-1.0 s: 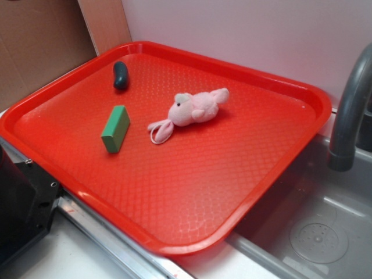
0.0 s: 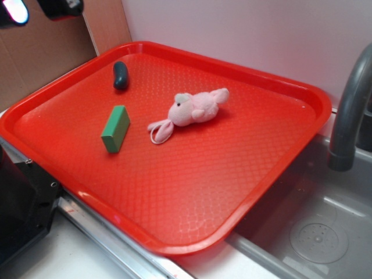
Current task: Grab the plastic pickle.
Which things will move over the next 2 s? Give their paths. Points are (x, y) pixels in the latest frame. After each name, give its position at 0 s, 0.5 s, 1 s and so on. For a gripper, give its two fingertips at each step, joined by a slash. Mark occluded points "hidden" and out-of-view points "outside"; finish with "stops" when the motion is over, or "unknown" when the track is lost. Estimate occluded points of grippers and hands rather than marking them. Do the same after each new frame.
dark green plastic pickle: (120, 76) (120, 76) (120, 76) (121, 75) (126, 70)
robot's right gripper: (28, 26)/(72, 17) (72, 50)/(115, 34) (99, 75)/(138, 63) (112, 91)/(148, 80) (121, 86)/(146, 78)

